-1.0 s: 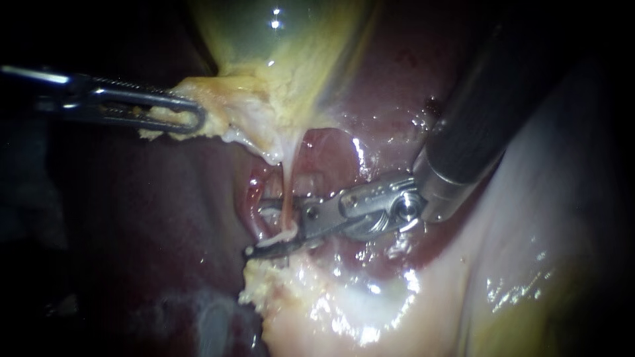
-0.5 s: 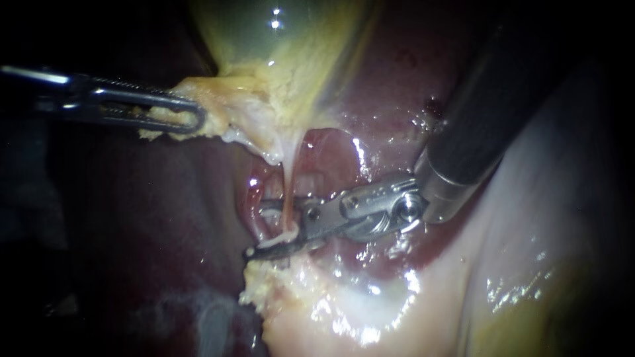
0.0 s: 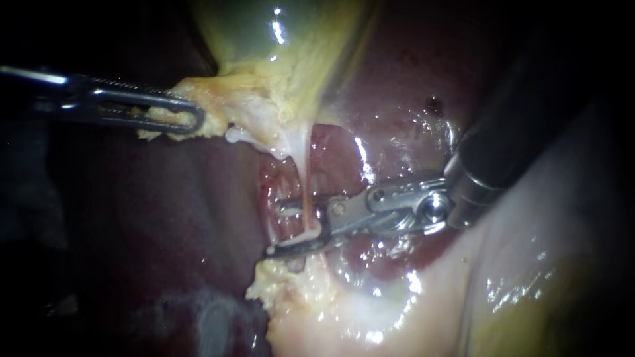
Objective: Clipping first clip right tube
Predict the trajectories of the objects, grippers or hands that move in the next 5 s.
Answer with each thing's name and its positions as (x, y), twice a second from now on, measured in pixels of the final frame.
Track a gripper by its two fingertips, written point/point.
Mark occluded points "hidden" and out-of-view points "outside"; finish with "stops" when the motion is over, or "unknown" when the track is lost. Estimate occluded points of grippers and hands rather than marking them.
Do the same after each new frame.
white surgical clip: (301, 224) (334, 222) (360, 225) (348, 229) (336, 233) (316, 243) (302, 255) (298, 265) (294, 275) (291, 275) (288, 272)
thin pink tissue tube: (307, 199) (316, 201) (315, 201) (315, 201) (315, 201) (313, 202) (304, 204) (300, 210) (296, 216) stops
right gripper: (279, 206)/(266, 252) (313, 201)/(301, 249) (331, 204)/(326, 253) (321, 209)/(314, 257) (311, 213)/(301, 261) (289, 225)/(281, 271) (273, 238)/(268, 285) (265, 247)/(265, 297) (258, 256)/(262, 309) (253, 260)/(259, 306) (254, 269)/(256, 288)

